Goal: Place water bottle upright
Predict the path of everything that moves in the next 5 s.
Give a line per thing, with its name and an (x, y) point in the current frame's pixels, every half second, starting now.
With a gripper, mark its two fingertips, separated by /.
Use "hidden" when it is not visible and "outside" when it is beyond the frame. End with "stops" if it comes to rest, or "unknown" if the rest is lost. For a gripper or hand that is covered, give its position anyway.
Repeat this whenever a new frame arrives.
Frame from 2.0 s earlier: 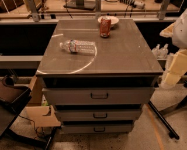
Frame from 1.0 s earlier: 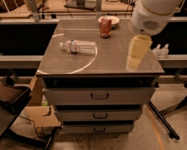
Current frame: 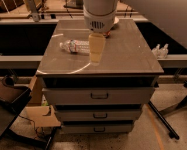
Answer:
robot gripper with yellow fingers: (95, 64)/(94, 23) (86, 60)/(86, 22) (78, 58)/(77, 23) (70, 60)/(69, 27) (70, 60)/(69, 28) (68, 59)/(68, 29) (68, 59)/(69, 30) (70, 58)/(71, 31) (72, 57)/(73, 34) (73, 55)/(74, 38) (75, 52)/(75, 42)

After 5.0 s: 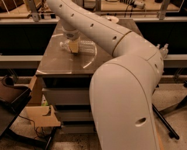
clear plastic water bottle: (78, 46) (78, 46) (77, 44) (75, 37) (73, 31) (73, 26) (73, 24) (74, 30) (72, 31) (68, 28) (67, 29)
robot gripper with yellow fingers: (75, 52)/(75, 42) (75, 52)/(75, 42) (73, 50)/(73, 40) (71, 43)/(72, 33) (67, 35)/(70, 27) (66, 29)/(69, 22) (65, 25)/(68, 18) (66, 32)/(69, 24) (64, 33)/(67, 25) (60, 30)/(64, 23) (59, 31)/(62, 24)

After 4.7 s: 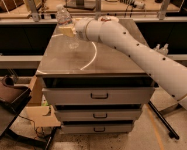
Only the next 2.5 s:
clear plastic water bottle: (67, 28) (66, 30) (66, 34) (67, 36) stops
robot gripper with yellow fingers: (59, 30)/(63, 22) (58, 32)/(62, 25) (59, 35)/(62, 28) (60, 38)/(64, 31) stops

